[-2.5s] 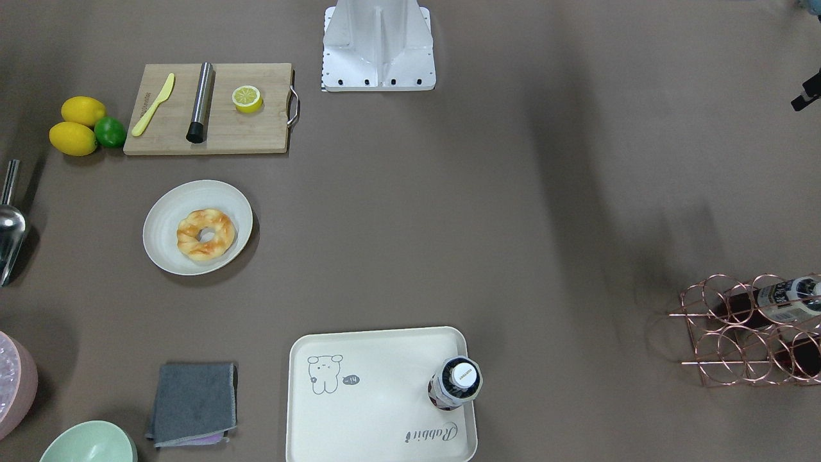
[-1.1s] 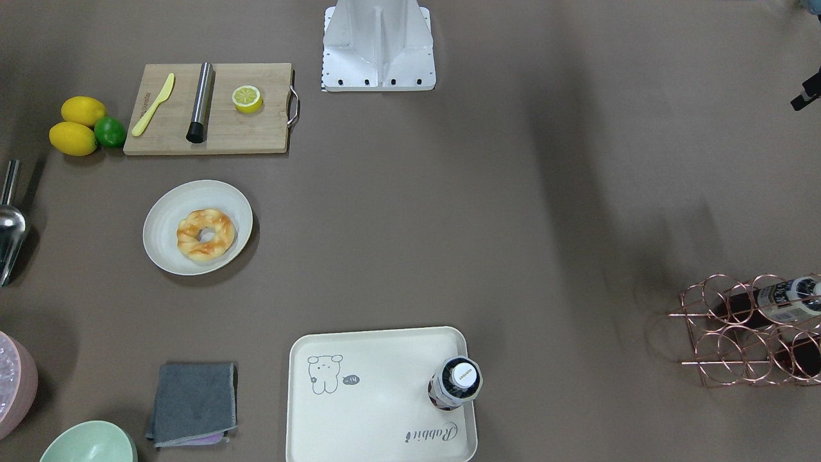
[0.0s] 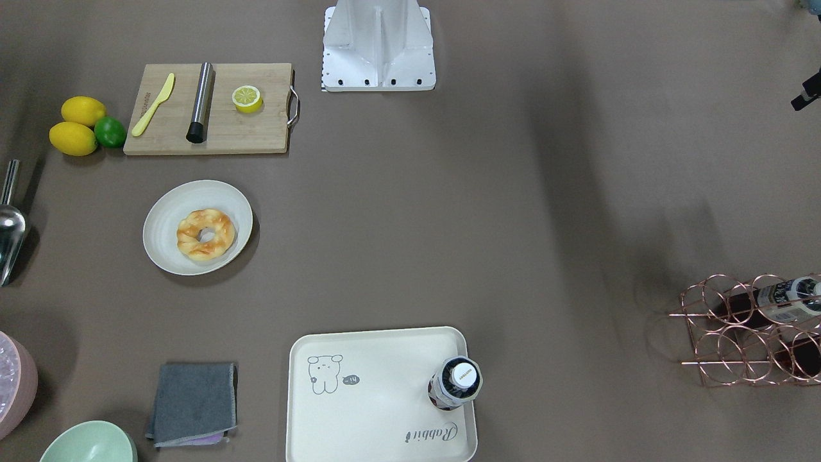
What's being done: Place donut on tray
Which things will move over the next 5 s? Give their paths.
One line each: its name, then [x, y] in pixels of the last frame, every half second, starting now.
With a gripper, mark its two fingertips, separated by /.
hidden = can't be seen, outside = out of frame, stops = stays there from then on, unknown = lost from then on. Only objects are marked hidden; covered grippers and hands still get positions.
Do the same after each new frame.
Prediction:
white round plate: [198, 227] [198, 227] [198, 227] [198, 227] [198, 227] [204, 227] [215, 234] [229, 247] [265, 281] [308, 332] [350, 383]
golden donut: [205, 235] [205, 235] [205, 235] [205, 235] [206, 235] [212, 235] [222, 241] [236, 255] [271, 290] [312, 341] [353, 392]
robot's right gripper: outside outside [49, 209]/[0, 212] [140, 228]/[99, 230] [165, 223]/[134, 225] [162, 222]/[149, 222] [165, 217]/[164, 217] [171, 229]/[170, 229] [219, 264]/[218, 264] [276, 328]/[275, 328] [305, 360]/[304, 360]

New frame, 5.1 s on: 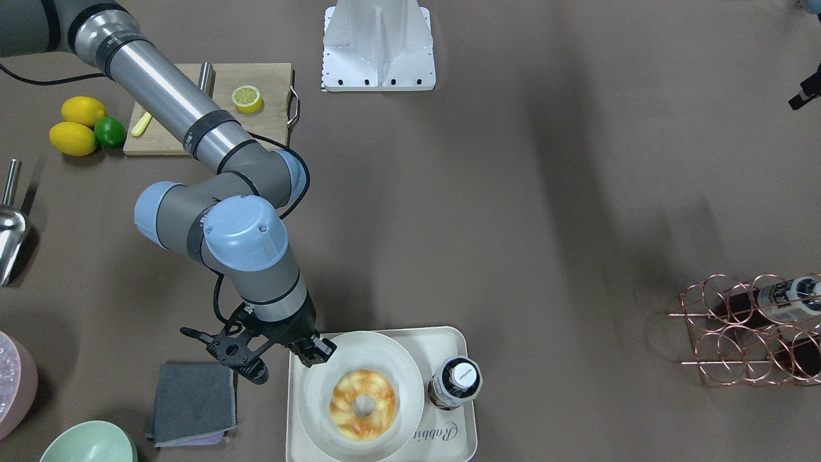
robot's right gripper: [310, 362]/[309, 361] [333, 362]/[308, 350] [305, 341]/[257, 325] [176, 291]/[121, 283] outside outside outside outside outside stops

